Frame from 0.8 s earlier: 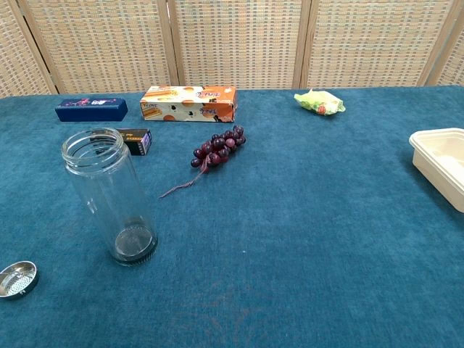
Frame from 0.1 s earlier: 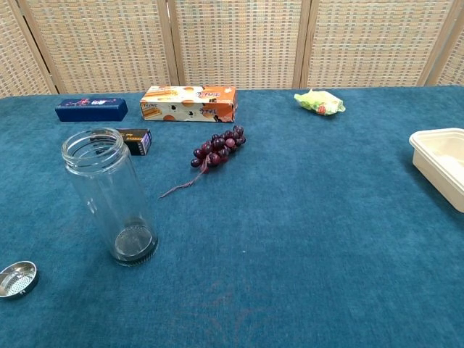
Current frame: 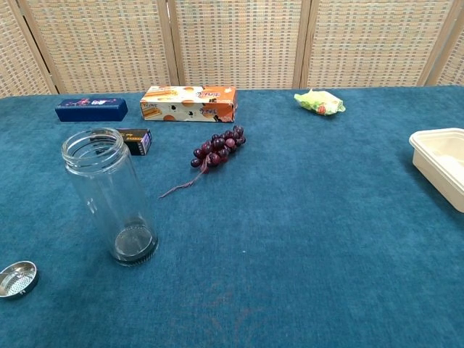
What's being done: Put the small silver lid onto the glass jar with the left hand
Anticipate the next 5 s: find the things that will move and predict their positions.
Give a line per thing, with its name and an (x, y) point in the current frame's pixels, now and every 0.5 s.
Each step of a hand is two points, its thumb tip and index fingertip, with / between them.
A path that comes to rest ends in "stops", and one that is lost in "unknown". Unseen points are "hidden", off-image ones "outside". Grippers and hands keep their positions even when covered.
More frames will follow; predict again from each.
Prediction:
small silver strainer lid: (17, 280) (17, 280) (17, 280) (17, 280) (12, 275) (5, 199) (36, 121) (107, 118) (99, 128) (91, 137) (92, 150)
left robot hand: outside (0, 284)/(12, 261) (7, 283)/(18, 267) (10, 279)/(17, 270) (4, 270)/(7, 265) outside outside (101, 102)/(104, 97) (90, 113)/(93, 108) (84, 121)/(86, 117) (77, 140)/(99, 72)

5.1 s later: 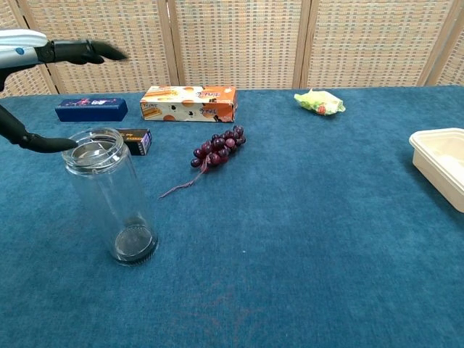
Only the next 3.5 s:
left robot hand: (75, 144)/(103, 60) (35, 114)/(67, 41) (3, 97)/(66, 123) (15, 114)/(74, 140) (20, 122)/(74, 150) (23, 122)/(74, 149) (10, 91)/(70, 123) outside

